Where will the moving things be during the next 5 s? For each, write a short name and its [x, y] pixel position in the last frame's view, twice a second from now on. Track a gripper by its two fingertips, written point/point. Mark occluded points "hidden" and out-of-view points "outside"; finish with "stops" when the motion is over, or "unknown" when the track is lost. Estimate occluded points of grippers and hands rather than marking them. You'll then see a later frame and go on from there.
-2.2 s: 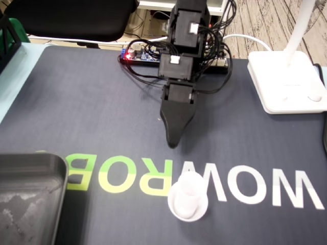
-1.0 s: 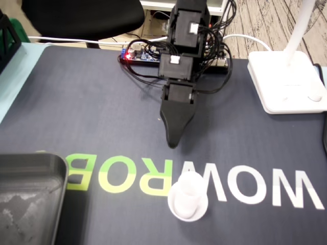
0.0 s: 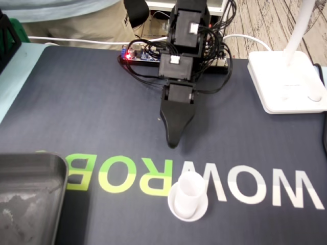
dark grey tray: [31, 198] [31, 198] [31, 198] [34, 199] [37, 199] [40, 200] stops
black robot gripper: [172, 146]/[173, 148] [172, 146]/[173, 148] [172, 146]/[173, 148] [172, 146]/[173, 148] [172, 146]/[173, 148] [172, 146]/[173, 148] [173, 146]/[173, 148] [173, 146]/[173, 148] [172, 147]/[174, 149] [170, 148]/[190, 149] [167, 148]/[211, 148]

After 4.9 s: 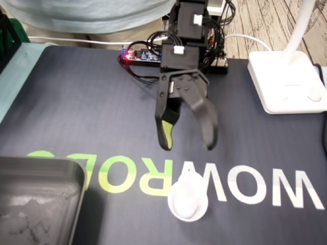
narrow white plastic cup: [189, 194] [189, 194] [189, 194] [189, 194] [189, 194] [189, 194] [189, 194] [187, 191] [186, 185] [193, 174] [125, 197]
wide white cup: [188, 201] [188, 201] [188, 201] [188, 201] [188, 201] [188, 201] [188, 201] [187, 198] [186, 192] [187, 189] [187, 189]
black robot gripper: [168, 150]/[210, 149] [166, 143]/[213, 145] [161, 167]/[211, 170] [163, 188]/[216, 189] [164, 200]/[216, 201] [169, 212]/[220, 212] [172, 215]/[218, 217] [173, 213]/[205, 215] [175, 210]/[199, 212] [180, 201]/[207, 204] outside

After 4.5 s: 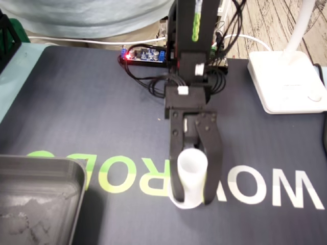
narrow white plastic cup: [193, 174] [125, 197] [57, 220] [3, 239] hidden hidden hidden [151, 205] [161, 197] [179, 183] [195, 174]
black robot gripper: [180, 201]/[207, 204] outside outside outside outside outside outside [54, 240]/[66, 232] [85, 231]/[102, 226] [138, 217]/[162, 217] [182, 207]/[211, 210]

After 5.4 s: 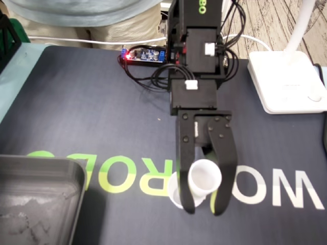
narrow white plastic cup: [204, 178] [191, 184] [189, 189] [189, 186] [188, 185] stops
black robot gripper: [191, 213]/[217, 214] [176, 214]/[201, 217] [175, 220]/[199, 222] [175, 215]/[207, 217] [180, 200]/[228, 201] [181, 184]/[224, 186] [178, 169]/[204, 171] [175, 154]/[184, 156] [176, 148]/[178, 149] stops

